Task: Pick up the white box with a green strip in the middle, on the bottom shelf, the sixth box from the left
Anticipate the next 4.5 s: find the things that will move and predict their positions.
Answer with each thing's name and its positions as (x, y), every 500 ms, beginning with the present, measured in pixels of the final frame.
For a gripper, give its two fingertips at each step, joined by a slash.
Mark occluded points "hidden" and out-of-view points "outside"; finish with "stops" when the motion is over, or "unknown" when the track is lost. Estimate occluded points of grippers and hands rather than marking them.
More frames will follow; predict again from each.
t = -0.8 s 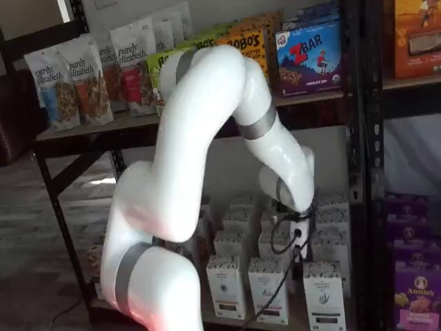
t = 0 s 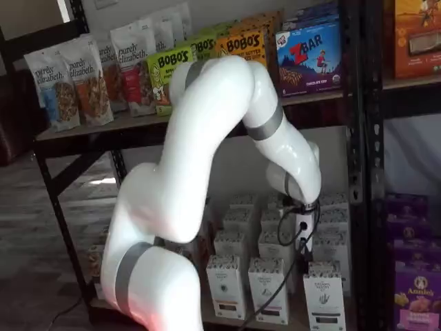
white box with green strip: (325, 299) (325, 299) (325, 299) (325, 299) (325, 299) (325, 299) (325, 301) (319, 303) (310, 305) (302, 307)
gripper: (304, 269)/(305, 246) (309, 270)/(310, 248) (312, 276)/(313, 254) (315, 282)/(316, 260) (317, 289)/(317, 267) (316, 290)/(317, 271) (315, 288)/(315, 273) (315, 290)/(315, 276) (306, 296)/(307, 281) (290, 296)/(292, 280)

